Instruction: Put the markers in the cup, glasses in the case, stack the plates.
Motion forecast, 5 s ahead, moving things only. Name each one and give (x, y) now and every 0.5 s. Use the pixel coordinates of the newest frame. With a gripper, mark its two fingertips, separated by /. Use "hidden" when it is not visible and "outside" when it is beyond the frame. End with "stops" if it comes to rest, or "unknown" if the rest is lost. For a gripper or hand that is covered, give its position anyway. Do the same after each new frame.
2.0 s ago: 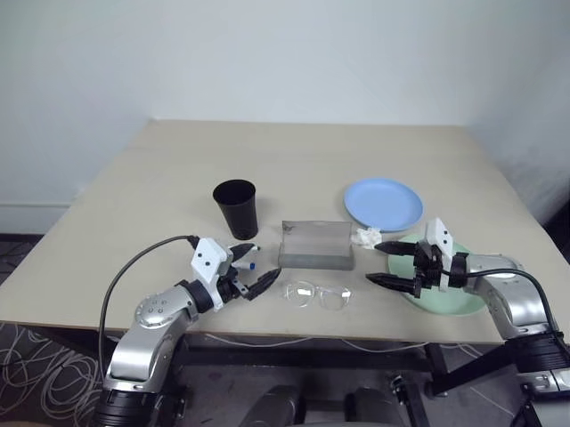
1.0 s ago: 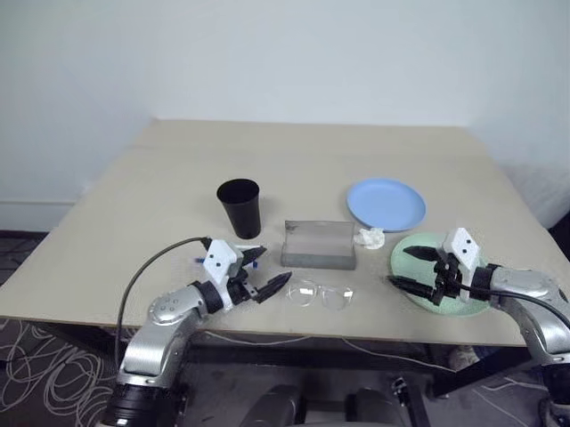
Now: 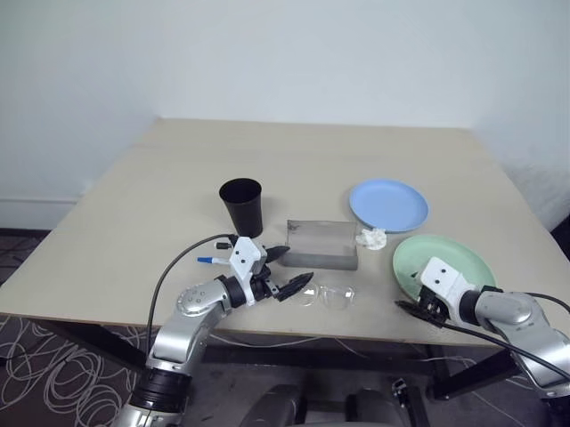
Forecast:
green plate: (442, 274) (447, 267) (452, 257) (473, 235) (424, 191) (390, 193) (383, 197) (383, 197) (383, 197) (381, 197) (376, 196)
crumpled white tissue: (369, 238) (369, 238) (369, 238) (369, 238) (369, 238) (364, 237) (362, 236) (362, 235) (365, 227) (380, 193) (370, 206)
gray glasses case: (319, 246) (319, 246) (319, 246) (319, 246) (319, 246) (312, 246) (311, 246) (311, 246) (311, 246) (311, 246) (305, 245)
blue-capped marker: (225, 262) (225, 262) (225, 262) (225, 262) (225, 262) (220, 265) (218, 265) (218, 265) (218, 265) (218, 265) (212, 266)
black-capped marker: (237, 246) (237, 246) (237, 246) (237, 246) (237, 246) (231, 249) (229, 249) (229, 249) (229, 249) (229, 249) (222, 249)
right gripper: (411, 276)/(395, 302) (412, 279)/(403, 292) (417, 273)/(412, 282) (434, 246)/(430, 254) (398, 207)/(394, 215) (385, 189)/(371, 213) (381, 199)/(367, 219) (373, 217)/(363, 229) (370, 223)/(365, 228) (386, 193)/(380, 199) (391, 192)/(370, 213)

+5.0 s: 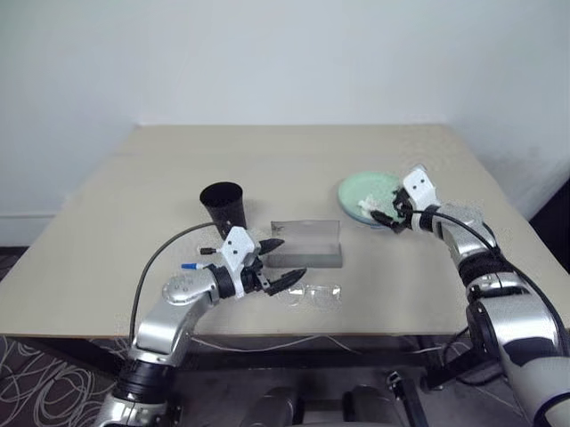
clear eyeglasses: (308, 294) (305, 293) (306, 291) (307, 289) (309, 287) (312, 290) (315, 247) (305, 228) (304, 242) (302, 248) (302, 248)
left gripper: (285, 240)/(307, 269) (294, 256)/(297, 291) (302, 265)/(300, 292) (310, 274)/(306, 292) (312, 282)/(310, 286) (313, 281)/(313, 286) (318, 238)/(316, 244) (308, 220)/(306, 225) (305, 233)/(303, 238) (307, 233)/(305, 238) (313, 225)/(312, 229)
right gripper: (391, 192)/(370, 213) (372, 219)/(357, 246) (365, 232)/(351, 260) (361, 241)/(348, 269) stops

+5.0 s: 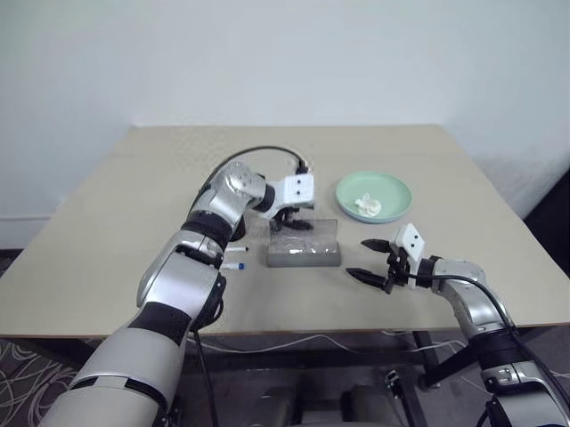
blue-capped marker: (212, 266) (212, 266) (212, 266) (212, 266) (212, 266) (215, 265) (215, 268) (252, 231) (233, 157) (207, 156) (224, 208)
left gripper: (313, 225)/(312, 229) (303, 225)/(301, 229) (301, 234)/(299, 239) (290, 248)/(288, 253) (253, 262)/(249, 267) (233, 254)/(231, 270) (224, 263)/(220, 279) (259, 226)/(257, 235) (232, 151)/(240, 155) (204, 148)/(213, 151) (212, 164)/(232, 173)
right gripper: (360, 242)/(345, 270) (359, 242)/(343, 269) (355, 242)/(341, 270) (352, 243)/(338, 271) (350, 242)/(338, 271) (347, 241)/(335, 270) (347, 239)/(335, 269) (347, 236)/(335, 266) stops

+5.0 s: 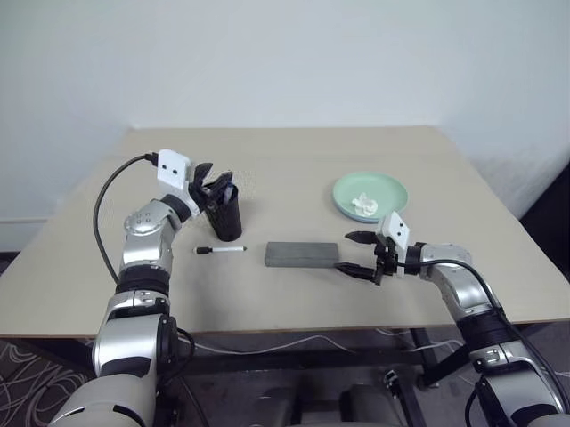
black-capped marker: (222, 249) (222, 249) (222, 249) (222, 249) (222, 249) (222, 258) (260, 215) (245, 164) (208, 149) hidden hidden
left gripper: (212, 164)/(232, 173) (218, 137)/(242, 160) (205, 203)/(207, 233) (206, 235)/(205, 263) (210, 247)/(209, 268) (215, 256)/(213, 262) (252, 218)/(252, 223) (239, 170)/(243, 175) (204, 157)/(211, 160) (203, 151)/(223, 159) (208, 139)/(232, 151)

